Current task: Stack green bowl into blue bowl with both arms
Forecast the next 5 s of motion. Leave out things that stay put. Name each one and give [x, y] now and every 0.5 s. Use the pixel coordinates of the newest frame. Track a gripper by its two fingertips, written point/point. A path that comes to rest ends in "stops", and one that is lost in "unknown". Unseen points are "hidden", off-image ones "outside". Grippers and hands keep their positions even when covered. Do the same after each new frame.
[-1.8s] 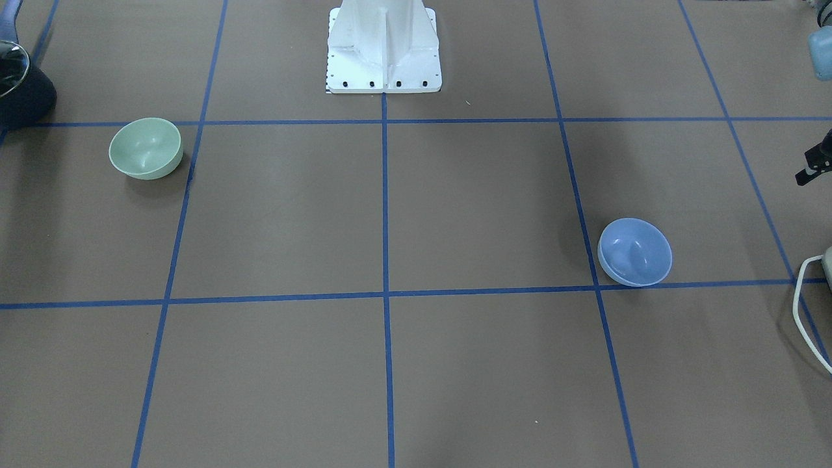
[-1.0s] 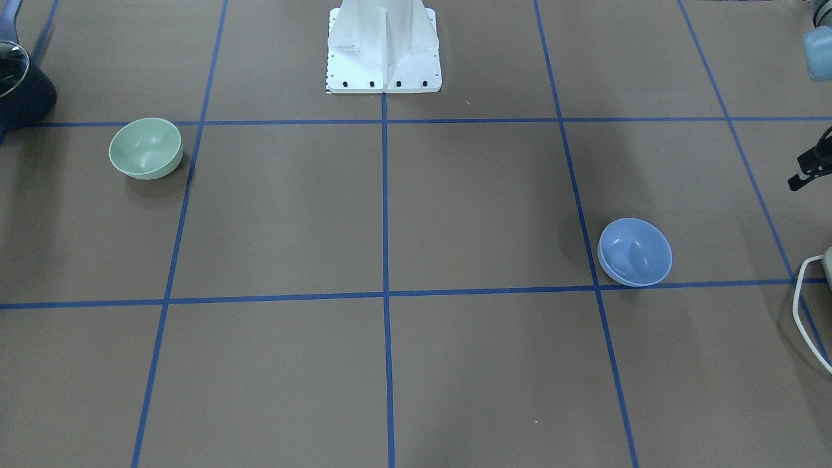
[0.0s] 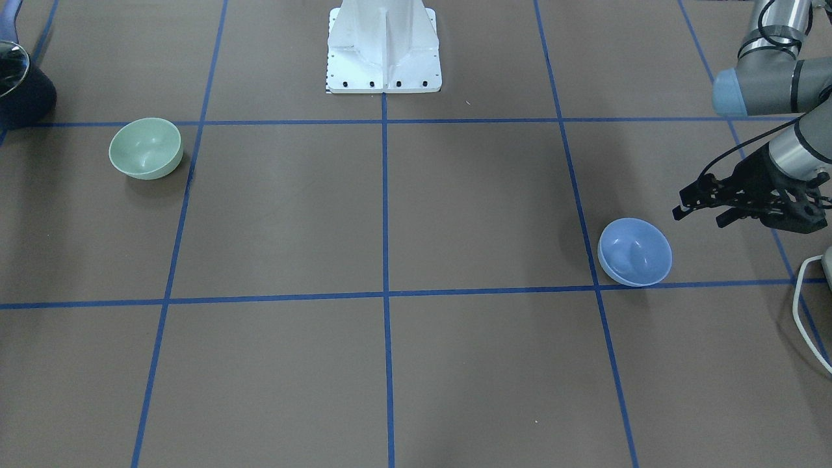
blue bowl: [634, 252] [634, 252] [633, 252] [629, 251] [625, 249] [606, 248] [548, 245] [491, 241] [452, 223] [414, 206] [395, 198]
robot's left gripper: [716, 223]/[676, 216] [702, 248]/[666, 242] [687, 252]/[656, 246] [672, 250]/[645, 245] [658, 250]/[650, 249] [642, 255]/[640, 255] [595, 260]/[593, 260] [518, 236]/[517, 236] [461, 201]/[459, 201] [432, 187]/[431, 188] [424, 195]/[422, 195]

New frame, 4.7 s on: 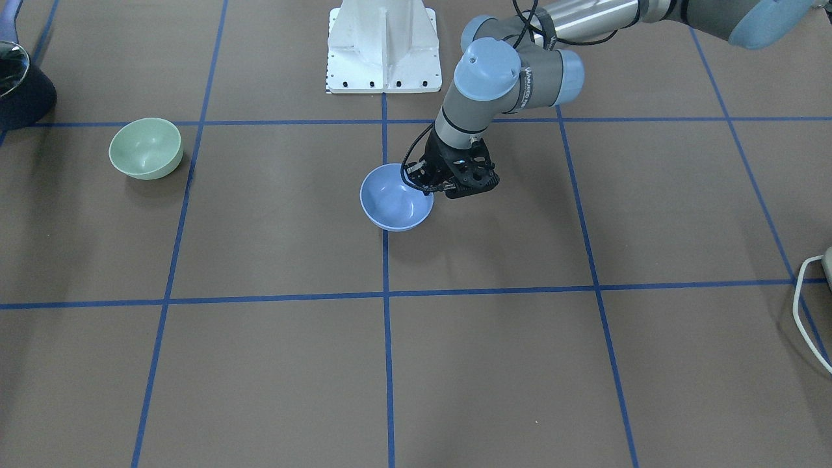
robot's left gripper: [428, 190]/[426, 191] [421, 195]/[420, 195] [420, 193]/[416, 194] [434, 191]/[407, 194] [511, 186]/[463, 185] [616, 220]/[565, 215] [650, 227]/[600, 221] stops
robot's right gripper: outside outside outside outside [5, 208]/outside [50, 193]/[1, 222] [138, 179]/[97, 202] [144, 166]/[106, 188] [134, 154]/[97, 177] [132, 161]/[101, 179] [132, 164]/[111, 177]

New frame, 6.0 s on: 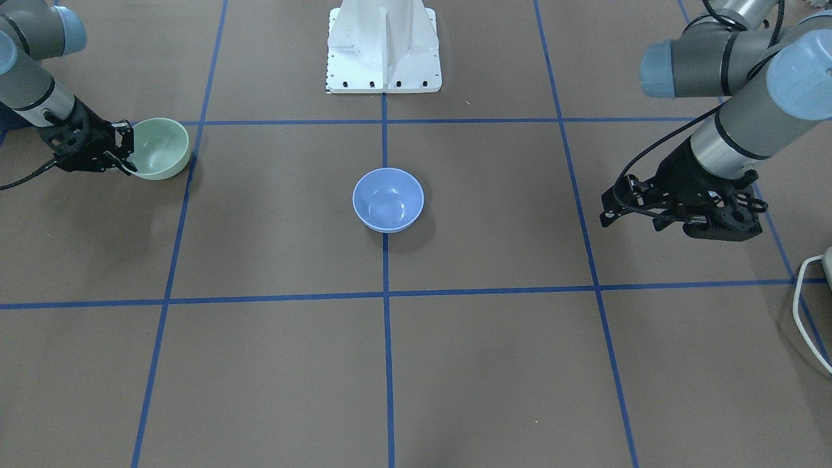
green bowl: [155, 148] [159, 151] [164, 154] [169, 157] [220, 180] [283, 179] [348, 172] [366, 176] [376, 180] [387, 185] [388, 189]
robot's left gripper: [653, 226]/[604, 222] [652, 226]/[603, 222] [651, 227]/[602, 222] [655, 226]/[606, 221] [677, 231]/[625, 223] [696, 234]/[644, 222] [751, 235]/[698, 223] [797, 241]/[743, 227] [804, 240]/[750, 226] stops
robot's right gripper: [132, 169]/[128, 172] [132, 170]/[130, 171] [129, 170]/[126, 171] [142, 179]/[140, 181] [193, 204]/[190, 205] [252, 207]/[249, 208] [317, 193]/[314, 194] [341, 199]/[337, 199] [350, 206]/[347, 207] stops

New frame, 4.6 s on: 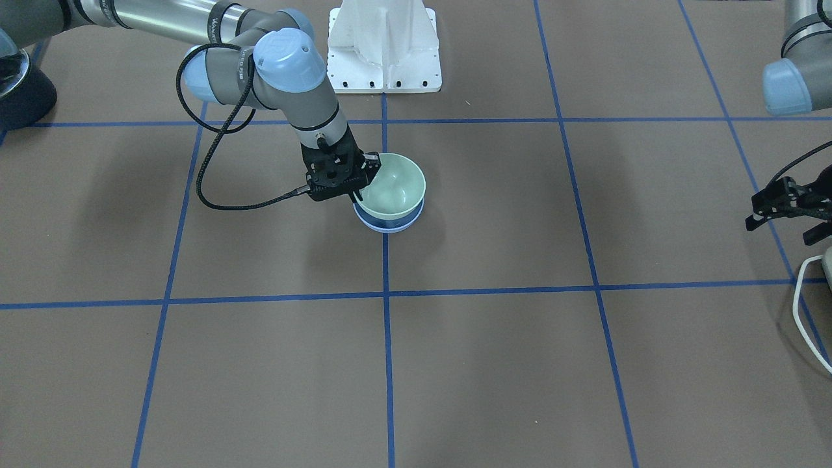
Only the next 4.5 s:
robot's left gripper: [804, 240]/[750, 226] [804, 239]/[750, 226] [805, 239]/[751, 226] [808, 240]/[754, 226] outside/[778, 227] outside outside outside outside outside
robot's right gripper: [355, 202]/[351, 203] [355, 203]/[352, 204] [356, 202]/[349, 205] [367, 200]/[334, 211] [360, 209]/[317, 228] [299, 245]/[250, 260] [142, 267]/[81, 276] outside outside outside

